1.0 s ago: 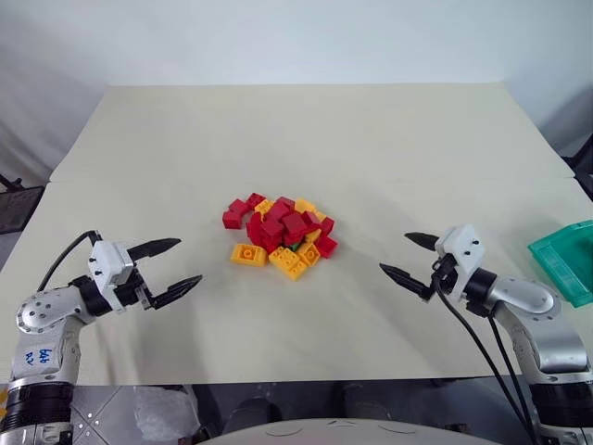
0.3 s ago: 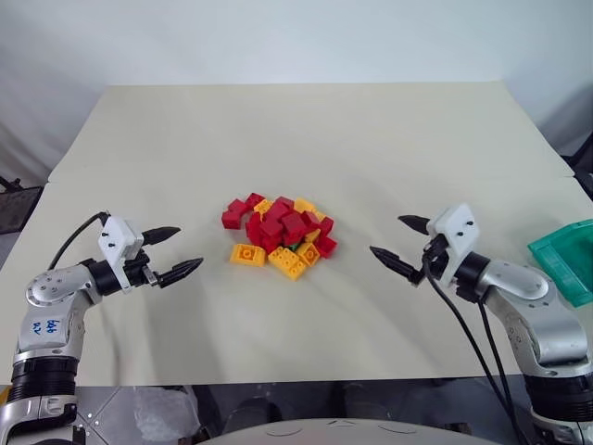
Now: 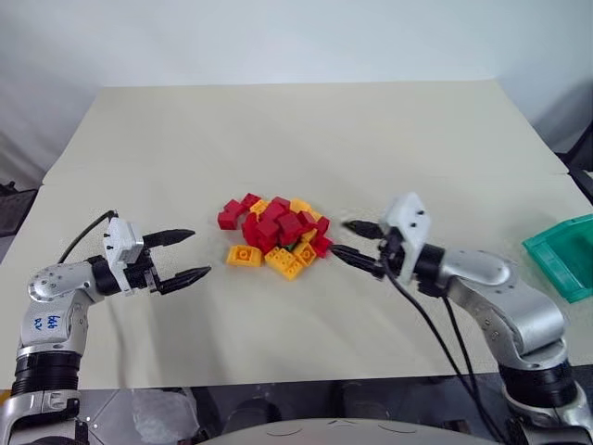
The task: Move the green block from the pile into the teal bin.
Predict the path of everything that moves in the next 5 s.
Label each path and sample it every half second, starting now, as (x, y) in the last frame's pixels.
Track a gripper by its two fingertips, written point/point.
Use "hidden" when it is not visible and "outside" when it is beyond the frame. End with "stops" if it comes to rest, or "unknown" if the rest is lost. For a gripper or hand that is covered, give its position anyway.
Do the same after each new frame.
green block: (288, 244) hidden (280, 238) (271, 244) (271, 245) (274, 246) (273, 246) (272, 246) (281, 246) (292, 247) (302, 248)
long yellow studded brick: (284, 263) (284, 263) (277, 264) (271, 268) (270, 269) (273, 269) (272, 270) (271, 270) (279, 270) (289, 271) (296, 272)
small yellow block: (304, 254) hidden (297, 254) (296, 257) (297, 255) (300, 254) (299, 254) (296, 255) (305, 256) (320, 257) (331, 257)
red cube block: (306, 221) hidden (331, 195) (351, 192) (358, 191) stops
left gripper: (196, 232)/(211, 268) (205, 234)/(217, 273) (208, 230)/(220, 271) (212, 225)/(223, 267) (212, 225)/(224, 266) (208, 230)/(220, 271) (201, 237)/(213, 278) (200, 245)/(213, 286) (201, 241)/(213, 282) (200, 238)/(214, 279) (200, 235)/(214, 274)
right gripper: (342, 223)/(328, 248) (246, 245)/(245, 248) (281, 212)/(282, 216) (277, 225)/(276, 230) (298, 232)/(293, 247) (312, 224)/(305, 251) (297, 227)/(286, 254) (276, 236)/(262, 268) (274, 235)/(266, 265) (281, 233)/(276, 262) (288, 232)/(287, 259)

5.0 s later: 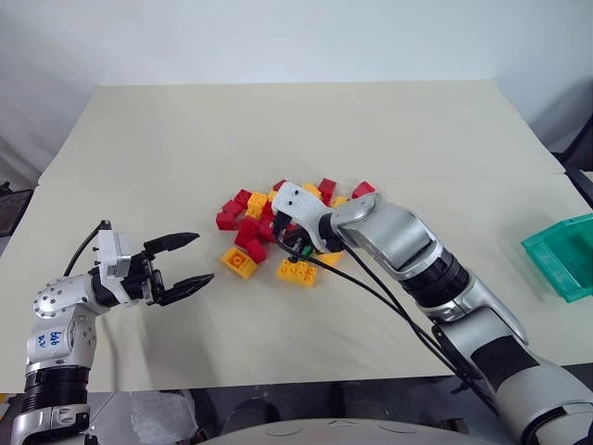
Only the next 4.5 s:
green block: (302, 248) (307, 247) (307, 246) (309, 247) (310, 248) (309, 251) (304, 256) (318, 220) (541, 197) hidden
long yellow studded brick: (296, 272) (294, 272) (292, 273) (295, 274) (292, 279) (290, 282) (290, 282) (293, 283) (301, 280) (302, 280)
hollow yellow rectangular brick: (239, 262) (235, 263) (233, 264) (236, 263) (236, 263) (236, 263) (236, 263) (239, 262) (249, 261) (252, 260)
small yellow block: (331, 257) (330, 259) (326, 259) (329, 260) (328, 261) (327, 262) (329, 261) (333, 261) (341, 261) (343, 261)
red cube block: (362, 192) (359, 192) (358, 192) (360, 192) (360, 192) (360, 192) (360, 192) hidden (375, 193) (378, 193)
left gripper: (200, 235)/(214, 274) (204, 233)/(218, 274) (208, 233)/(221, 273) (208, 235)/(222, 275) (211, 233)/(224, 273) (211, 236)/(224, 277) (212, 233)/(225, 273) (237, 232)/(249, 276) (340, 194)/(354, 241) (372, 195)/(385, 240)
right gripper: (288, 232)/(287, 259) (306, 231)/(301, 260) (305, 230)/(298, 260) (307, 231)/(298, 261) (298, 236)/(293, 265) (296, 241)/(292, 268) (298, 247)/(296, 263) (319, 208)/(311, 226) (544, 189)/(532, 201) outside

